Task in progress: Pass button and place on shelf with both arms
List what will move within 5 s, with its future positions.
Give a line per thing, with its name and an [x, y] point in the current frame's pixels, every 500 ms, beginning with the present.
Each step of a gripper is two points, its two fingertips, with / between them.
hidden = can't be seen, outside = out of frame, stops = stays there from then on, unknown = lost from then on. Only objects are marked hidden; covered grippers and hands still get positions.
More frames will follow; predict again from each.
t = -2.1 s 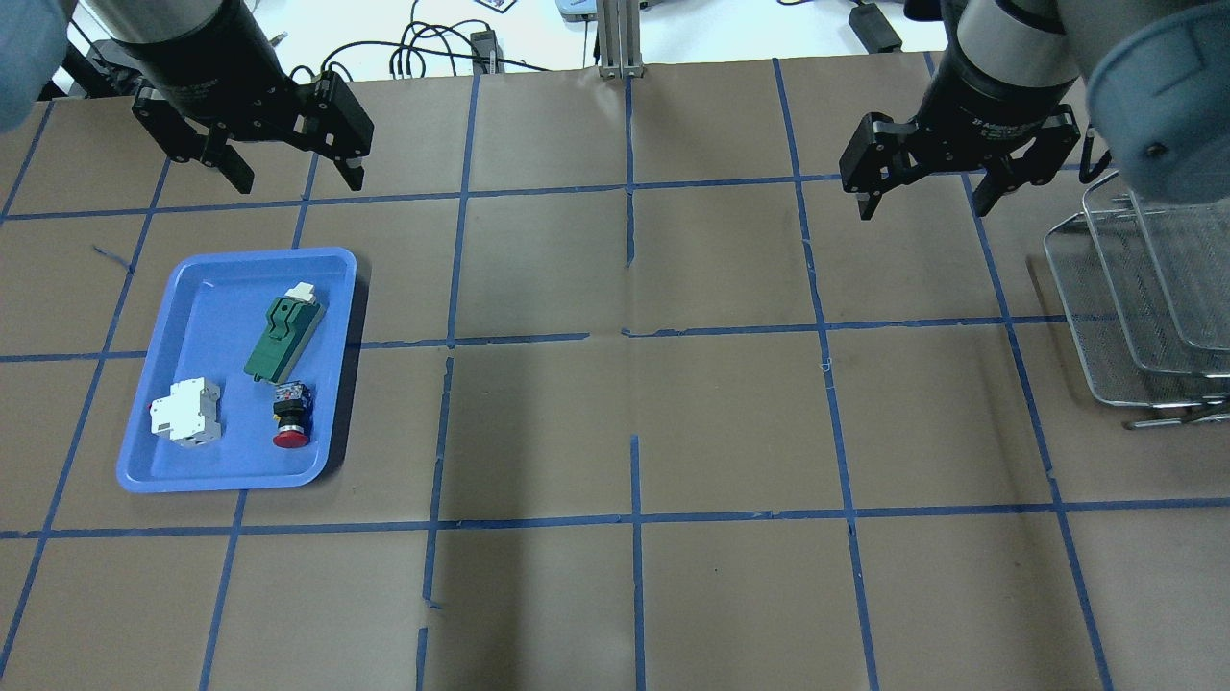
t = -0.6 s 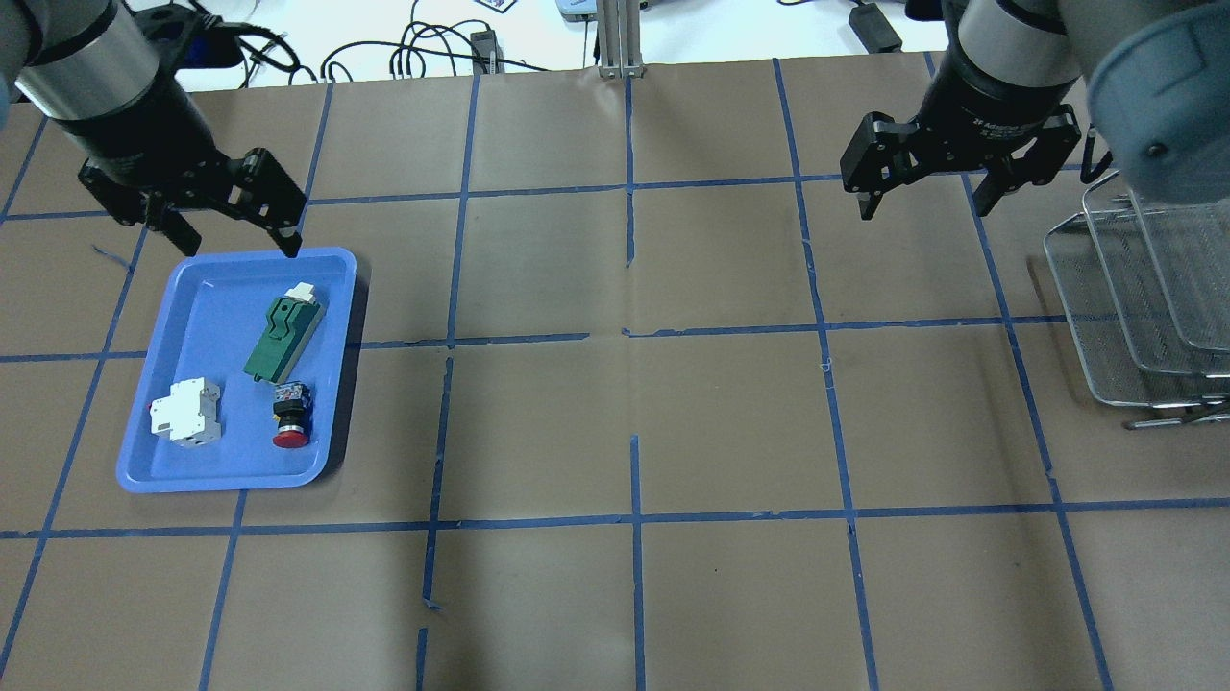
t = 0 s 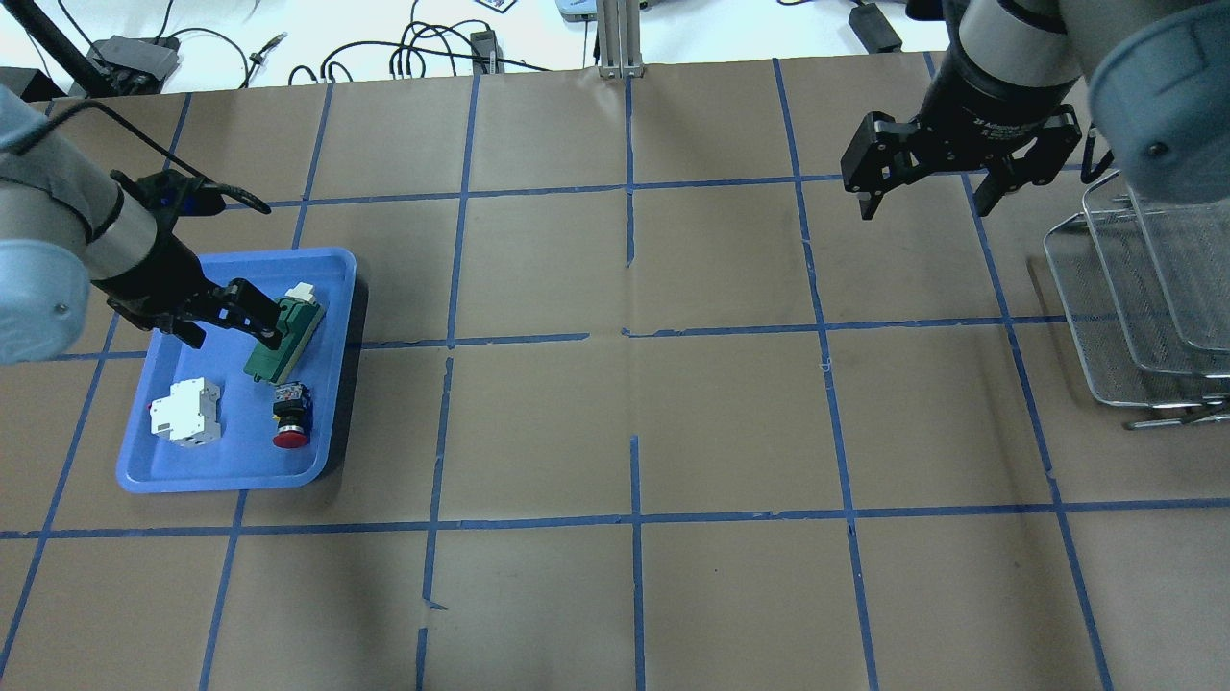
red push button: [290, 415] [290, 415] [290, 415] [290, 415] [290, 415] [288, 403] [326, 372] [391, 330] [580, 373] [631, 347] [657, 339]
robot's left gripper: [203, 340]/[275, 341] [242, 391]/[307, 389] [251, 418]/[315, 414] [255, 424]/[318, 421] [266, 429]/[316, 427] [281, 422]/[303, 421] [303, 370]/[326, 371] [431, 347]/[454, 358] [565, 390]/[584, 414] [615, 355]/[627, 387] [635, 337]/[641, 370]
robot's right gripper: [872, 211]/[978, 208] [872, 211]/[978, 209] [872, 211]/[978, 209] [872, 211]/[978, 209] [872, 211]/[978, 209] [872, 211]/[978, 209] [879, 201]/[986, 197] [885, 171]/[996, 167] [895, 144]/[1005, 145] [920, 144]/[1004, 184] [841, 180]/[911, 242]

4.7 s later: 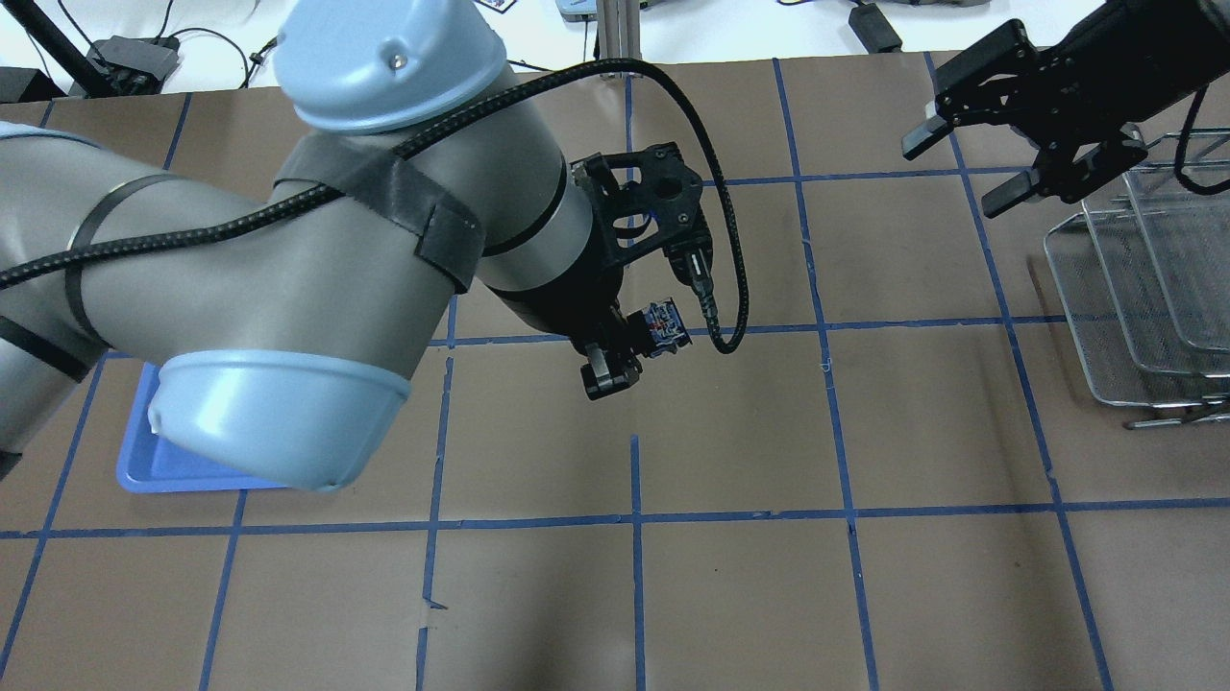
red push button: [644, 336] [664, 341] [684, 345] stops
robot's left gripper: [621, 340]/[630, 373] [648, 342]/[652, 374] [666, 346]/[671, 379] stops
robot's right gripper: [903, 154]/[979, 207] [812, 195]/[877, 260] [773, 219]/[818, 279] [759, 290]/[798, 342] [745, 310]/[784, 369] [736, 339]/[770, 388] [729, 321]/[758, 372] [729, 317]/[758, 364] [727, 317]/[755, 364] [719, 323]/[738, 353] [719, 321]/[737, 348]

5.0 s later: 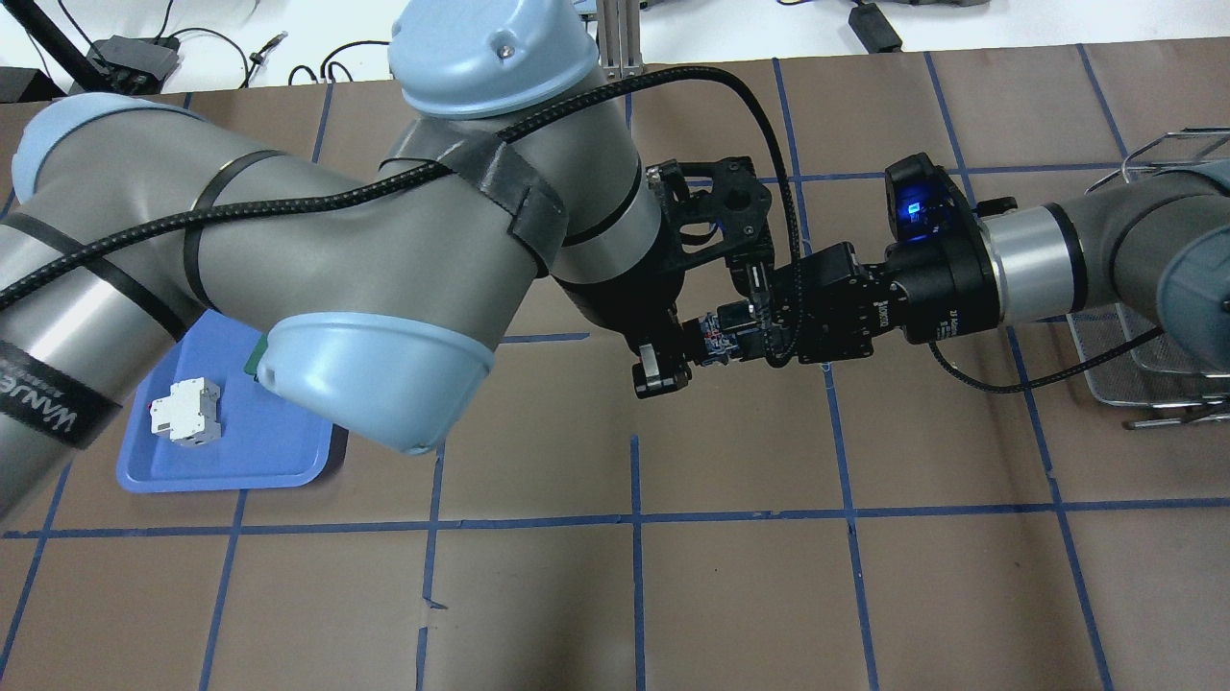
red push button: [688, 345] [688, 345] [688, 345] [704, 337] [803, 299] [940, 255] [1072, 219] [1182, 212] hidden hidden hidden
robot's left gripper: [674, 345]/[679, 378] [674, 345]/[680, 378] [672, 343]/[679, 382] [662, 307]/[681, 400] [602, 297]/[625, 393] [476, 274]/[522, 349] [348, 282]/[423, 341] [219, 236]/[319, 259] [222, 249]/[328, 256] [230, 246]/[336, 251] [238, 246]/[342, 249]
robot's right gripper: [719, 320]/[737, 348] [719, 328]/[730, 344] [720, 327]/[730, 343] [722, 323]/[732, 338] [788, 284]/[803, 294] [957, 242]/[981, 244] [1137, 184]/[1171, 177] outside outside outside outside

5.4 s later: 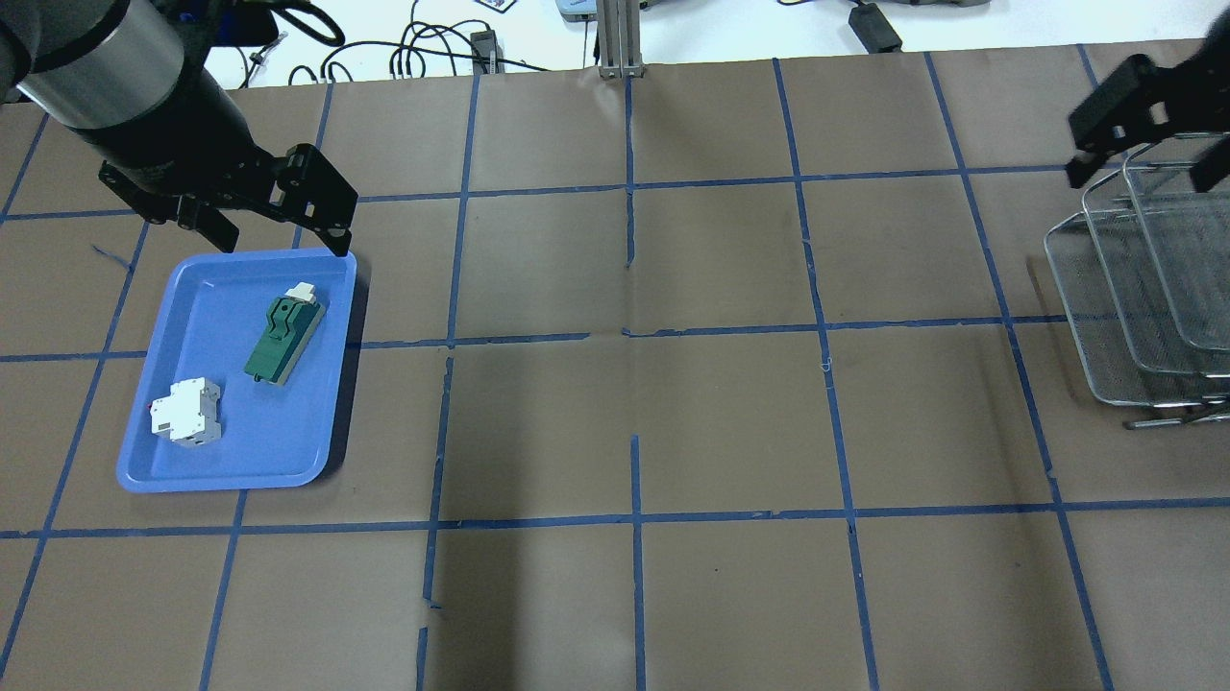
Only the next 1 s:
robot's right gripper: [1051, 179]/[1169, 183] [875, 179]/[988, 190] [859, 185]/[970, 187]

